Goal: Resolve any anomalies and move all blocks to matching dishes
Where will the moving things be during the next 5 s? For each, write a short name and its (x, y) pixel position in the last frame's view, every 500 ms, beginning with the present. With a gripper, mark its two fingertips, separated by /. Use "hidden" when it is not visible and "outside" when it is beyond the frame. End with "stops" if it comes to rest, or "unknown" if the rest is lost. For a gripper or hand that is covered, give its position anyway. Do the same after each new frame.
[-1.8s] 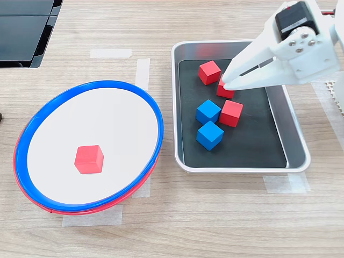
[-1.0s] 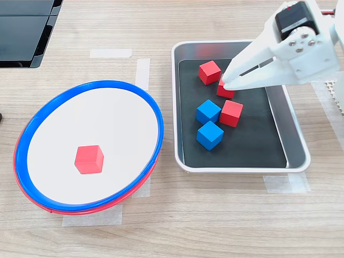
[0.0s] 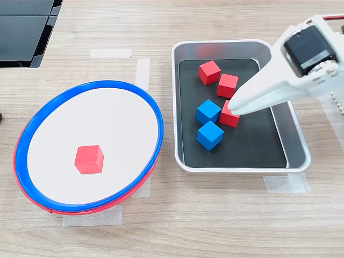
blue-rimmed white bowl: (89, 146) (89, 146) (89, 146) (79, 142) (79, 146) (83, 154) (82, 154) (80, 153) (79, 140) (77, 127) (82, 108)
red cube: (89, 160) (89, 160) (89, 160) (79, 155) (79, 160) (85, 148) (87, 146) (86, 144) (75, 140) (64, 136) (64, 123)
gripper: (236, 97)/(235, 96) (203, 94)/(196, 94) (159, 118)/(148, 121) (142, 128)/(136, 129) (138, 114)/(138, 114) (137, 63)/(137, 63) (177, 115)/(166, 117) (148, 142)/(136, 143) (136, 143)/(134, 143) (136, 107)/(136, 107) (132, 51)/(132, 51)

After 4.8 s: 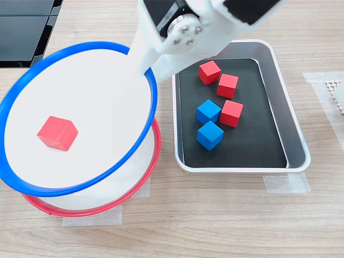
blue-rimmed white bowl: (76, 119) (89, 91) (102, 63) (107, 47) (98, 47) (90, 49) (95, 53) stops
red cube: (58, 133) (74, 107) (90, 81) (96, 65) (87, 64) (79, 67) (82, 68) (85, 68) stops
gripper: (136, 83)/(136, 83) (135, 19)/(135, 19) (148, 23)/(148, 23) (145, 38)/(145, 38) (138, 40)/(138, 40) (133, 45)/(133, 45) (144, 50)/(144, 50) (142, 40)/(142, 40) (141, 25)/(139, 24) (101, 44)/(83, 37) (99, 71)/(77, 64)

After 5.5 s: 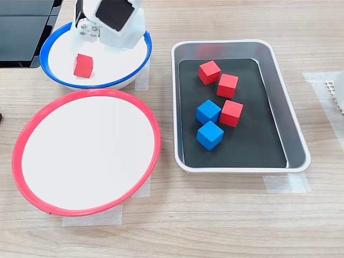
red cube: (83, 66) (80, 44) (86, 130) (80, 151) stops
blue cube: (210, 135) (210, 135) (210, 135) (210, 135) (209, 136) (205, 131) (185, 102) (135, 76) (94, 55) stops
gripper: (93, 65)/(91, 65) (91, 40)/(90, 39) (109, 125)/(103, 125) (169, 94)/(151, 102) (220, 114)/(209, 124) (211, 130)/(201, 140) (189, 103)/(188, 104) (111, 55)/(110, 55) (161, 52)/(151, 54) (225, 93)/(212, 102) (216, 105)/(203, 115)

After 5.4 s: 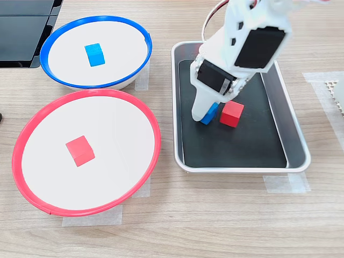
blue cube: (207, 111) (134, 64) (98, 60) (93, 69) (93, 69) (93, 69) (93, 69) (93, 69) hidden hidden (93, 69)
red cube: (232, 114) (232, 114) (232, 114) (232, 114) (233, 114) (234, 114) (232, 114) (170, 90) (101, 146) (95, 158) (91, 168)
gripper: (208, 109)/(207, 110) (139, 39)/(138, 39) (124, 48)/(111, 47) (210, 63)/(201, 63) (239, 98)/(224, 95) (246, 111)/(229, 109) (237, 116)/(225, 114) (177, 94)/(175, 94) (107, 139)/(97, 139) (186, 78)/(171, 80) (248, 74)/(232, 75)

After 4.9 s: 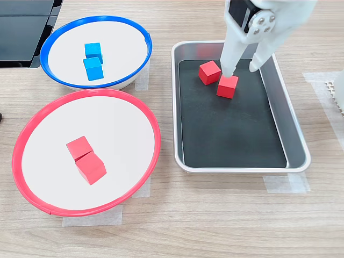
red cube: (80, 151) (80, 151) (80, 151) (79, 152) (76, 155) (72, 157) stops
red cube: (227, 86) (229, 86) (229, 87) (209, 96) (163, 117) (116, 138) (98, 146) (98, 146) (98, 146) (97, 146) (93, 145)
red cube: (210, 73) (210, 73) (210, 73) (210, 73) (210, 73) (210, 73) (210, 73) (210, 73) (212, 74) (159, 80) (121, 160)
gripper: (246, 71)/(231, 74) (244, 83)/(228, 82) (236, 84)/(221, 84) (216, 82)/(215, 83) (119, 118)/(118, 118) (133, 102)/(118, 101) (229, 55)/(213, 58) (223, 67)/(211, 73) (213, 72)/(211, 73) (147, 71)/(146, 71) (122, 128)/(102, 137)

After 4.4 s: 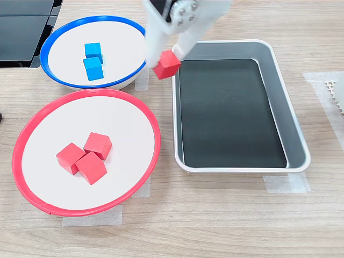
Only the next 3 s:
red cube: (167, 64) (129, 144) (112, 170) (110, 173) stops
gripper: (168, 64)/(167, 64) (115, 122)/(103, 126) (137, 95)/(135, 94) (223, 64)/(223, 64) (231, 78)/(231, 78) (230, 73)/(230, 73) (230, 73)/(230, 73)

